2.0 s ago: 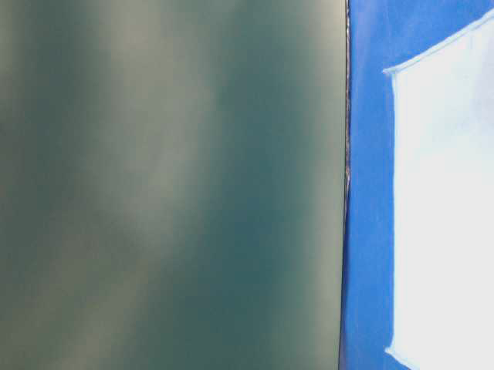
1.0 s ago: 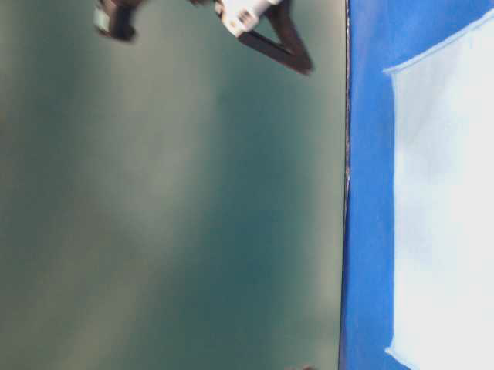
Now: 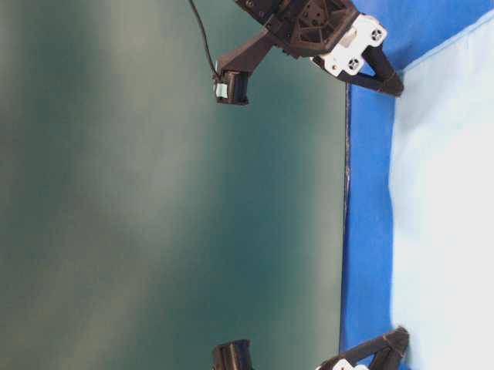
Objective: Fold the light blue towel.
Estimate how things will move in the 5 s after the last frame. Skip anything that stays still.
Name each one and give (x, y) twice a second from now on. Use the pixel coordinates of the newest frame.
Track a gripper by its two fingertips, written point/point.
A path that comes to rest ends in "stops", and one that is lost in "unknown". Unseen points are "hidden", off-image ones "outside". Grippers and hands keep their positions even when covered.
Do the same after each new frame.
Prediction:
light blue towel: (446, 204) (438, 206) (435, 205) (450, 198) (467, 189) (474, 188) (475, 185) (475, 185) (475, 185) (475, 188) (475, 190)
left gripper: (402, 328)/(408, 335) (387, 330)/(392, 336) (370, 335)/(376, 341) outside outside outside outside outside outside outside outside
right gripper: (399, 96)/(403, 90) (382, 96)/(386, 91) (369, 87)/(374, 82) (391, 66)/(396, 60) (443, 34)/(449, 26) (471, 16)/(481, 7) (468, 15)/(485, 4) (387, 52)/(409, 41) (449, 49)/(457, 41) (464, 50)/(471, 42) (460, 51)/(467, 43)

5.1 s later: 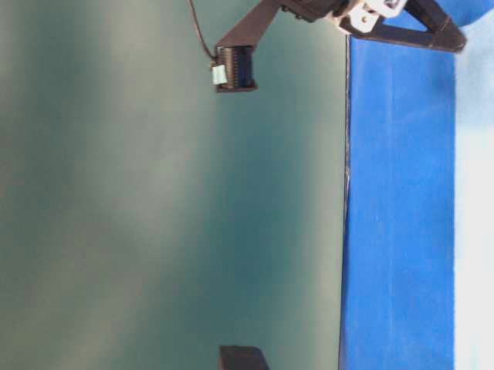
light blue towel: (475, 190) (423, 193) (400, 194) (383, 173) (381, 131) (384, 87) (377, 44) (405, 27) (433, 72) (438, 105) (442, 115)
left gripper: outside outside outside (327, 206)/(338, 217) (326, 149)/(337, 161) (324, 56)/(336, 68) (326, 8)/(338, 13) (364, 0)/(377, 0) (442, 68)/(456, 75) (483, 114)/(492, 125) (427, 151)/(445, 171)
right gripper: (459, 52)/(465, 43) (334, 62)/(341, 54) (299, 60)/(306, 51) (276, 83)/(282, 76) (267, 110)/(272, 104) (264, 133)/(269, 127) (260, 91)/(266, 85) (266, 64)/(271, 58) (293, 117)/(299, 111) (316, 154)/(322, 148) (303, 147)/(309, 141)

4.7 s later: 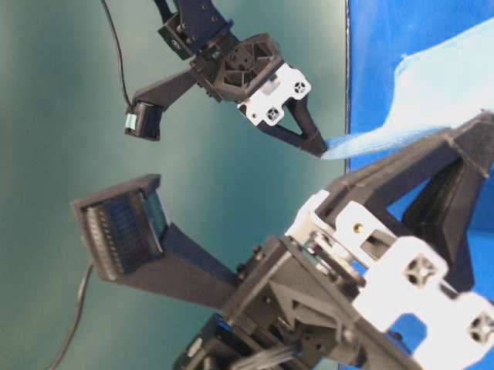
light blue towel: (440, 106) (443, 122) (445, 131) (445, 131) (445, 131) (445, 131) (446, 133) (443, 135) (435, 136) (427, 137) (434, 136)
left gripper: (486, 112)/(492, 123) (384, 181)/(409, 206) (280, 267)/(305, 290) (223, 343)/(234, 350) (242, 322)/(252, 329) (292, 242)/(301, 248) (372, 193)/(379, 199) (395, 191)/(401, 198) (376, 192)/(382, 199) (357, 192)/(363, 199) (379, 202)/(387, 210)
right gripper: (321, 156)/(326, 150) (289, 140)/(295, 135) (256, 91)/(265, 86) (245, 25)/(255, 20) (265, 24)/(275, 19) (314, 58)/(321, 52) (383, 88)/(389, 83) (394, 98)/(399, 91) (375, 94)/(381, 88) (356, 91)/(362, 85) (373, 77)/(379, 71)

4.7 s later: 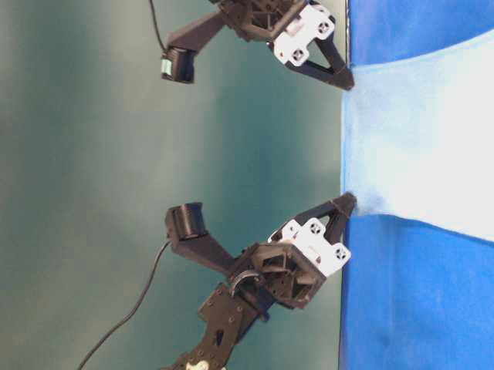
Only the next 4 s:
light blue towel: (424, 137) (442, 135) (459, 132) (466, 132) stops
left gripper: (349, 193)/(355, 200) (401, 208)/(410, 217) (453, 224)/(464, 235) (486, 244)/(491, 259) (469, 255)/(492, 286) (356, 289)/(388, 333) outside outside outside
right gripper: (348, 90)/(354, 84) (391, 68)/(398, 61) (435, 46)/(442, 38) (471, 40)/(480, 31) (470, 34)/(491, 26) (364, 25)/(385, 10) outside outside outside

